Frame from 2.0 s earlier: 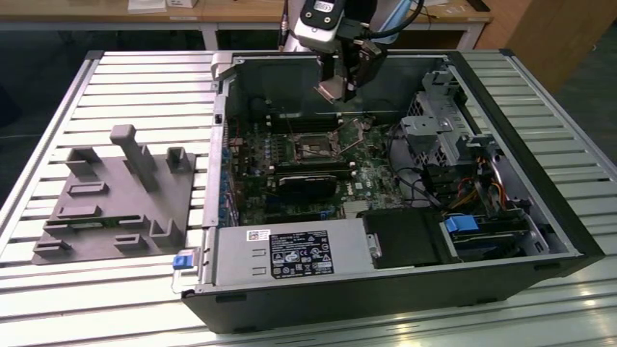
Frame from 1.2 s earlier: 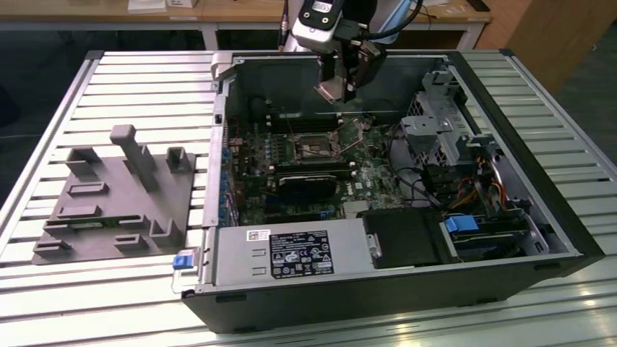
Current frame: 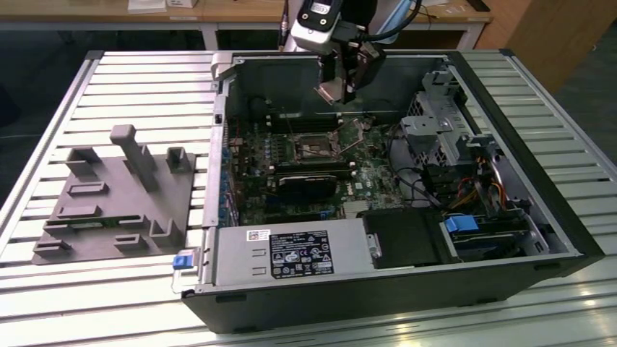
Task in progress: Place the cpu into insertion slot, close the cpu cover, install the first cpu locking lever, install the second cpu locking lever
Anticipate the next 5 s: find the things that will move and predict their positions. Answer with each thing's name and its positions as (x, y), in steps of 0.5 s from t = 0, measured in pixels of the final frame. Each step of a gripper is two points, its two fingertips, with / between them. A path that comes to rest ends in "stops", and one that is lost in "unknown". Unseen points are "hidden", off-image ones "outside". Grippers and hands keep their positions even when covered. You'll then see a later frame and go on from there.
gripper: (344, 111)/(327, 94) (344, 112)/(328, 95) (343, 115)/(328, 98) (342, 119)/(329, 100) (341, 120)/(328, 101) stops

